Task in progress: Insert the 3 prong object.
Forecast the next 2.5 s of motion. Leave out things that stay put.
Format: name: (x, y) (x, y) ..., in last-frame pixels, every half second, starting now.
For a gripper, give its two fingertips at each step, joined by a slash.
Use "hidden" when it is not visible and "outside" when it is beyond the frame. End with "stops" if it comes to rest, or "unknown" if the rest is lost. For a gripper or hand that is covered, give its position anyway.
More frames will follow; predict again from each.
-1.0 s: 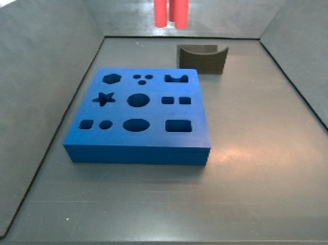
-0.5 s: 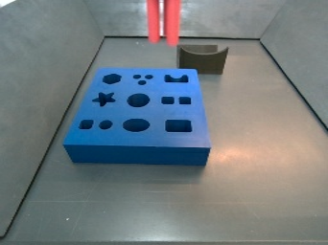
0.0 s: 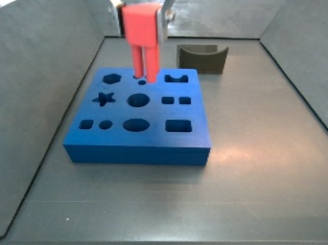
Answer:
red three-prong peg: (143, 40) (143, 49) (141, 52) (141, 55) (141, 58) (141, 61)
gripper: (153, 38)/(131, 35) (151, 48)/(134, 43) (145, 52)/(134, 45) (144, 50)/(133, 44) (144, 53)/(133, 47) (146, 68)/(135, 62)

